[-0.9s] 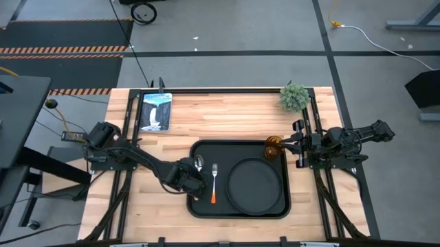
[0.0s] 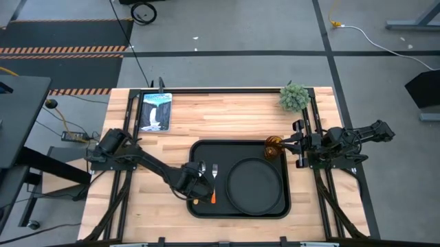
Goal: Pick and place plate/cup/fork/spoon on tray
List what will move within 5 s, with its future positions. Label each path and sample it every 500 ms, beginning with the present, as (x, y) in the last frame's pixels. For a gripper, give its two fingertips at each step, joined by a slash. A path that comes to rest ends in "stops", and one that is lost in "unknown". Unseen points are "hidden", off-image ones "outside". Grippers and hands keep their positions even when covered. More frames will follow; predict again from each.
left gripper: (203, 189)/(196, 189) (221, 183)/(216, 190) (239, 161)/(236, 169) (254, 146)/(251, 155) (243, 138)/(241, 148) (209, 137)/(208, 146) (182, 145)/(182, 153) (176, 144)/(176, 151) (172, 135)/(173, 142) (169, 128)/(171, 135) (169, 127)/(171, 134)

